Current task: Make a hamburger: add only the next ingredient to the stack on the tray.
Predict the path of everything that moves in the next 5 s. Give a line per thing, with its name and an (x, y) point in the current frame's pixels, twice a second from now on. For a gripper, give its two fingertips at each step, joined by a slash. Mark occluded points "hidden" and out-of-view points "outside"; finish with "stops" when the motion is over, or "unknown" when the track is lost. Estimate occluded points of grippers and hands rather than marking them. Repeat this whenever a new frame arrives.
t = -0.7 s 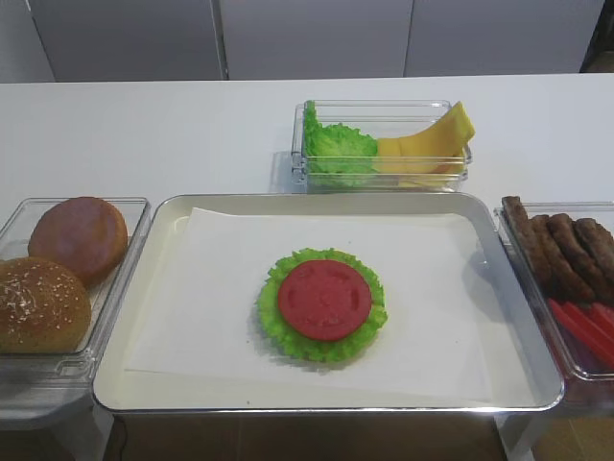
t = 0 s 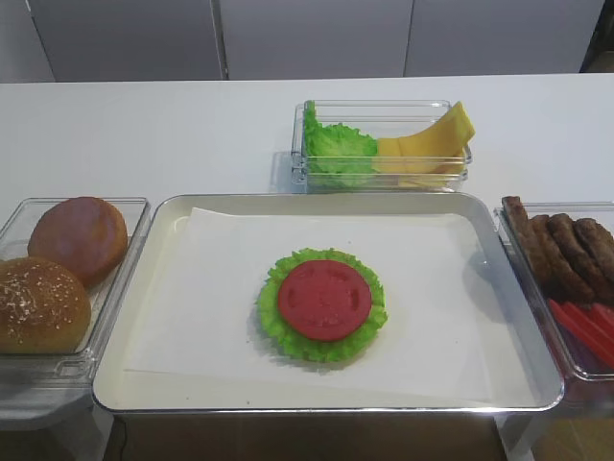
brown meat patty: (528, 244) (528, 244) (528, 244) (528, 244) (528, 244) (528, 244) (532, 246) (531, 223) (529, 191) (468, 195) (362, 232)
robot's right gripper: outside outside outside outside (518, 172)/(575, 169) (491, 223)/(533, 215) (509, 219)/(533, 213) (516, 213)/(530, 210) (548, 145)/(564, 143) (449, 156)/(466, 150) (334, 204)/(348, 196)

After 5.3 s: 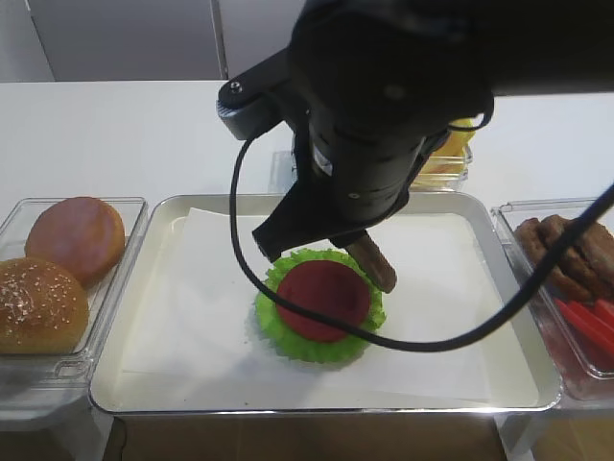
brown meat patty: (363, 253) (361, 261) (357, 265) (344, 273) (326, 290) (319, 297) stops
robot's right gripper: (338, 229)/(351, 220) (336, 239)/(349, 230) (332, 242)/(345, 232) (305, 253)/(341, 232) (268, 274)/(344, 237) (408, 188)/(472, 170) (595, 174)/outside outside outside stops

